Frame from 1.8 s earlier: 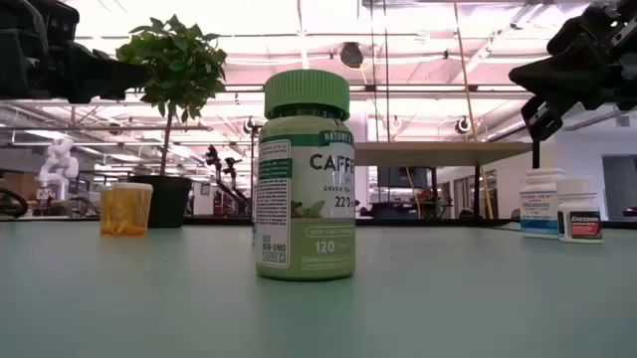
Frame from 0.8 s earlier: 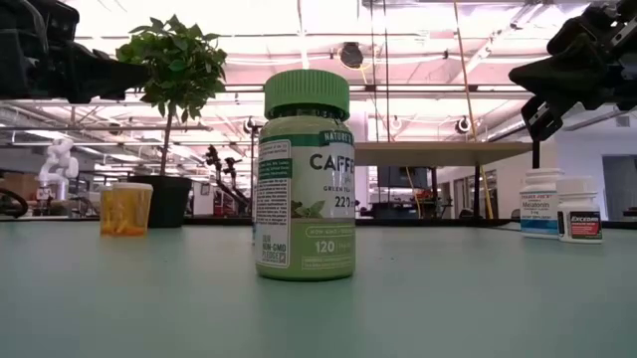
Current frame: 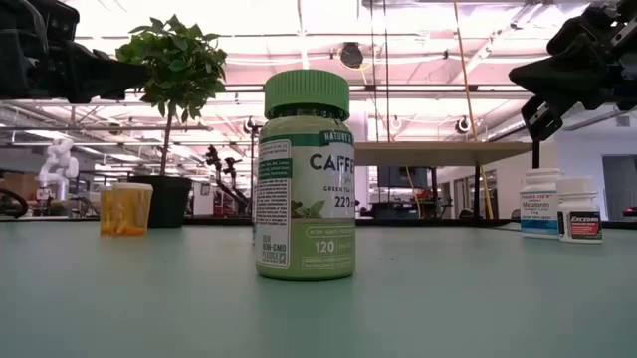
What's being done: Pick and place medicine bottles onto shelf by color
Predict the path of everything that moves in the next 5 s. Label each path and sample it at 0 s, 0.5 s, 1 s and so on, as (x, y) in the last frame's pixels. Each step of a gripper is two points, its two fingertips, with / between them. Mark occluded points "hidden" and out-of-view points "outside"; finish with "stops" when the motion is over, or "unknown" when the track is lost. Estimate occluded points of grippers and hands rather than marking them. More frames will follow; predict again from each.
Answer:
white melatonin bottle with blue label: (541, 203) (541, 203) (541, 203) (541, 203) (541, 203) (541, 203) (541, 203) (541, 203) (541, 203) (534, 180) (522, 143)
robot's left gripper: (151, 72)/(148, 71) (151, 72)/(148, 71) (151, 72)/(148, 71) (151, 72)/(148, 71) (151, 71)/(148, 70) (153, 47)/(151, 45) (165, 65)/(165, 63) (199, 78)/(199, 77) (242, 88)/(244, 86) (249, 97)/(252, 95) (247, 98)/(252, 97)
robot's right gripper: (515, 93)/(515, 93) (515, 93)/(515, 93) (515, 93)/(515, 93) (515, 88)/(515, 88) (503, 50)/(503, 50) (483, 90)/(482, 93) (466, 85)/(473, 92) (496, 115)/(505, 131) (527, 160)/(539, 169) (539, 181)/(557, 189) (546, 184)/(554, 190)

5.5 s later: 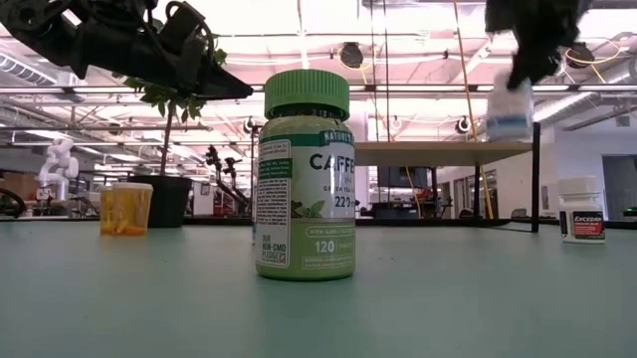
white melatonin bottle with blue label: (510, 105) (492, 116) (475, 127) (463, 134) stops
robot's left gripper: (248, 94)/(253, 91) (247, 95)/(253, 93) (245, 106)/(249, 105) (244, 108)/(248, 107) (243, 110)/(248, 109) (243, 111)/(247, 110) (242, 114)/(246, 113) (244, 108)/(247, 108) (245, 105)/(248, 105) (250, 81)/(249, 75) (271, 78)/(266, 70)
robot's right gripper: (507, 85)/(507, 96) (462, 95)/(465, 95) (461, 126)/(465, 127) (458, 125)/(461, 126) (459, 126)/(460, 125) (458, 120)/(460, 119) (444, 93)/(448, 93) (470, 93)/(471, 99) (457, 63)/(451, 75) (486, 38)/(459, 66) outside/(610, 41)

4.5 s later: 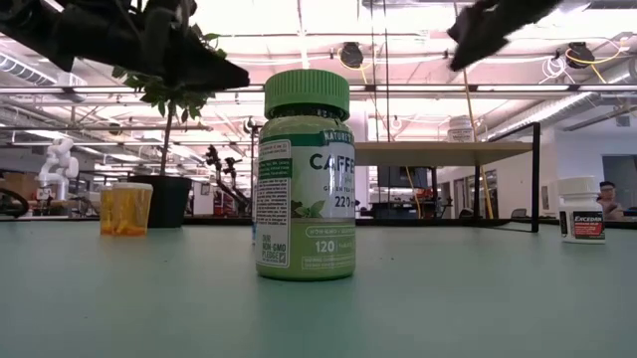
robot's left gripper: (250, 81)/(249, 75) (271, 78)/(266, 70) (299, 81)/(295, 72) (282, 82)/(280, 73) (245, 106)/(239, 101) (234, 128)/(230, 126) (233, 129)/(230, 128) (239, 129)/(234, 126) (267, 159)/(257, 164) (293, 201)/(274, 210) (324, 224)/(303, 232)
robot's right gripper: (486, 38)/(459, 66) outside/(610, 41) outside (496, 62)/(498, 86) (317, 96)/(334, 116) (256, 130)/(291, 153) (256, 178)/(284, 186) (298, 144)/(294, 157) (302, 75)/(300, 90) outside/(327, 31) (355, 72)/(355, 96)

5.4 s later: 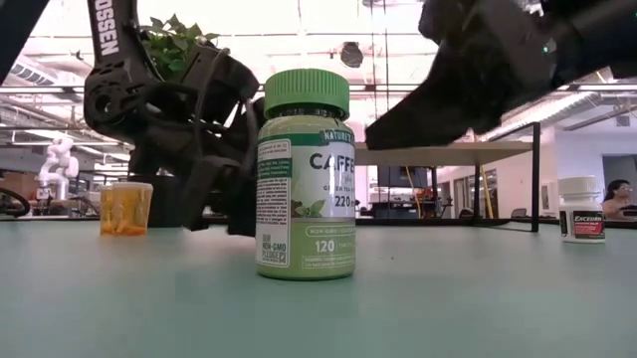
white melatonin bottle with blue label: hidden hidden hidden hidden (346, 191) (426, 98) (455, 123) (464, 132) stops
robot's left gripper: (333, 237)/(326, 242) (337, 232)/(334, 240) (336, 230)/(336, 236) (335, 231)/(337, 236) (322, 245)/(328, 249) (315, 231)/(317, 241) (319, 222)/(324, 232) (317, 226)/(321, 237) (316, 227)/(319, 239) (313, 231)/(315, 244) (312, 232)/(314, 245)
robot's right gripper: (364, 136)/(366, 146) (325, 143)/(337, 161) (323, 154)/(332, 162) (312, 171)/(320, 177) (333, 154)/(332, 162) (420, 79)/(417, 86) (447, 116)/(450, 117) (457, 121)/(463, 122) (462, 106)/(471, 107) (459, 94)/(460, 97) (462, 132)/(467, 128)

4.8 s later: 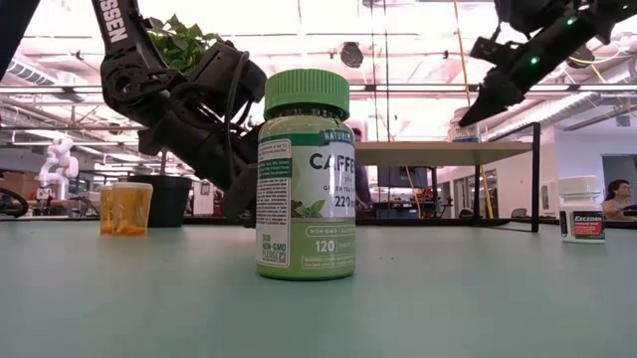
green caffeine bottle: (306, 175) (306, 175) (306, 175) (306, 175) (307, 175) (311, 175) (316, 174) (321, 172) (350, 132) (396, 66) (470, 92)
robot's left gripper: (313, 232)/(314, 245) (311, 234)/(311, 248) (310, 235)/(311, 249) (299, 224)/(294, 238) (286, 141)/(252, 140) (287, 173)/(264, 168) (283, 192)/(272, 186) (283, 188)/(282, 181) (272, 201)/(274, 201) (279, 196)/(281, 204) (297, 209)/(309, 215)
robot's right gripper: (459, 125)/(463, 122) (465, 131)/(471, 128) (468, 132)/(474, 128) (448, 117)/(451, 121) (416, 64)/(406, 83) (384, 41)/(335, 93) (334, 40)/(281, 103) (333, 71)/(293, 111) (341, 21)/(308, 61) (394, 19)/(379, 41) (453, 71)/(460, 74)

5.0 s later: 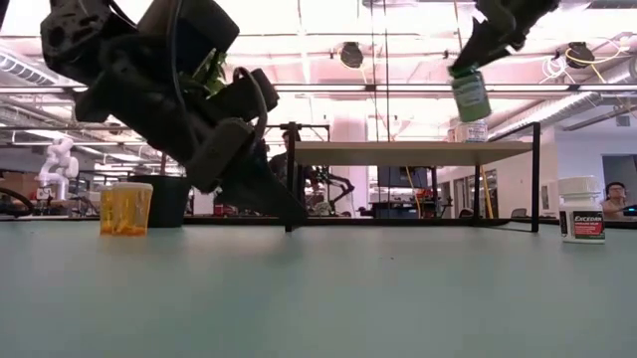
green caffeine bottle: (470, 92) (481, 113) (475, 118) (478, 121) (477, 122) (477, 122) (479, 121) stops
robot's left gripper: (297, 209)/(309, 215) (291, 215)/(301, 224) (289, 218)/(298, 226) (290, 217)/(301, 224) (290, 218)/(300, 225) (290, 218)/(300, 225) (290, 217)/(300, 225) (288, 216)/(303, 223) (272, 231)/(289, 241) (229, 188)/(250, 189) (139, 148)/(167, 142)
robot's right gripper: (453, 71)/(460, 74) (462, 90)/(471, 93) (459, 95)/(468, 97) (461, 98)/(470, 101) (462, 99)/(472, 103) (463, 100)/(472, 103) (468, 104)/(477, 104) (468, 79)/(475, 81) (457, 4)/(441, 46) (459, 67)/(436, 103) (423, 91)/(399, 119)

